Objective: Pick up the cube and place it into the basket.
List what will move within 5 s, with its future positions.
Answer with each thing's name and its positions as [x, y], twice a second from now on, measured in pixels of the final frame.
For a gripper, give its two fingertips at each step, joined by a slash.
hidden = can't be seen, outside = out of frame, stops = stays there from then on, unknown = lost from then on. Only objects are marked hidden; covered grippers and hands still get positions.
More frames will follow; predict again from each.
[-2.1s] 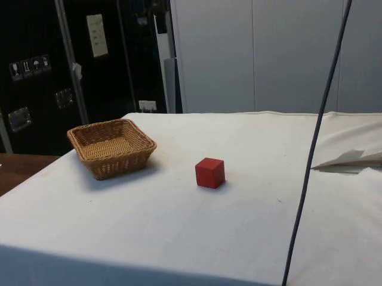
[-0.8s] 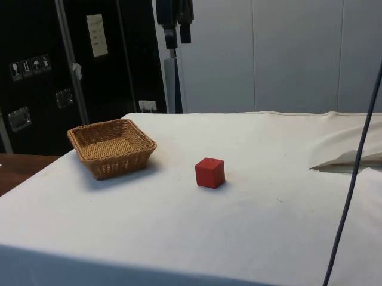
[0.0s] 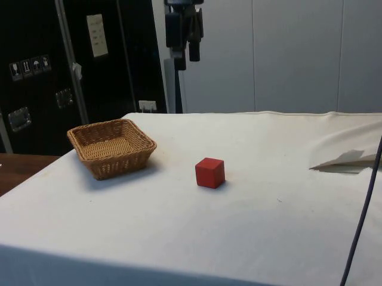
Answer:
black two-finger gripper: [180, 70]/[195, 61] [185, 88]/[200, 76] [191, 105]/[205, 92] [194, 121]/[208, 106] [199, 135]/[212, 119] [201, 149]/[214, 132] [202, 159]/[215, 141] [202, 168]/[216, 150] [201, 174]/[217, 156] [201, 180]/[217, 161] [205, 181]/[215, 167]

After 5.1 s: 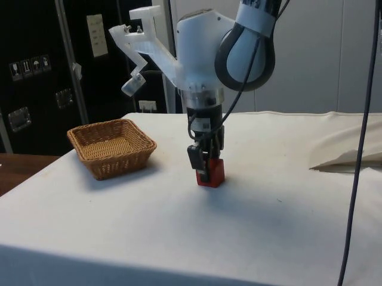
red cube: [210, 172] [206, 167] [202, 158] [196, 147] [190, 133] [184, 119] [179, 105] [172, 91] [162, 78] [152, 66] [142, 55]
black two-finger gripper: [205, 181]/[215, 169] [202, 176]/[211, 164] [197, 167]/[207, 155] [191, 155]/[202, 144] [184, 142]/[196, 131] [177, 128]/[190, 117] [172, 113]/[186, 103] [165, 98]/[180, 89] [155, 86]/[170, 77] [144, 74]/[160, 66] [134, 62]/[151, 55]

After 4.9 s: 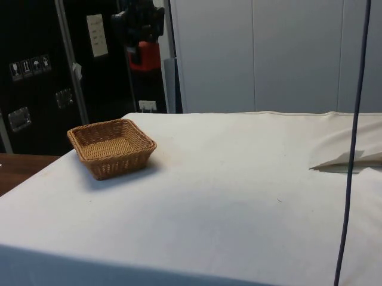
red cube: [144, 57] [134, 49] [122, 45] [109, 45] [102, 50] [102, 61] [105, 74] [107, 86] [108, 100] [109, 114] [110, 126]
black two-finger gripper: [136, 64]/[153, 57] [125, 56]/[142, 49] [112, 52]/[131, 46] [98, 52]/[119, 46] [91, 58]/[113, 51] [92, 69]/[113, 61] [95, 81]/[116, 73] [97, 94]/[117, 85] [98, 107]/[118, 98] [99, 121]/[119, 111] [100, 134]/[120, 124]

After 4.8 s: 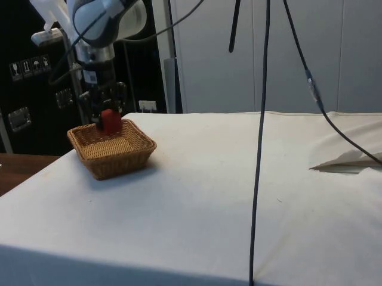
red cube: [109, 122] [110, 133] [111, 140] [109, 145] [108, 147] stops
black two-finger gripper: [100, 129]/[119, 119] [101, 141]/[121, 130] [101, 147]/[121, 136] [100, 153]/[119, 140] [94, 151]/[123, 139] [90, 136]/[120, 125] [90, 125]/[121, 114] [96, 120]/[127, 109] [102, 115]/[133, 105] [110, 110]/[141, 101] [119, 104]/[148, 96]

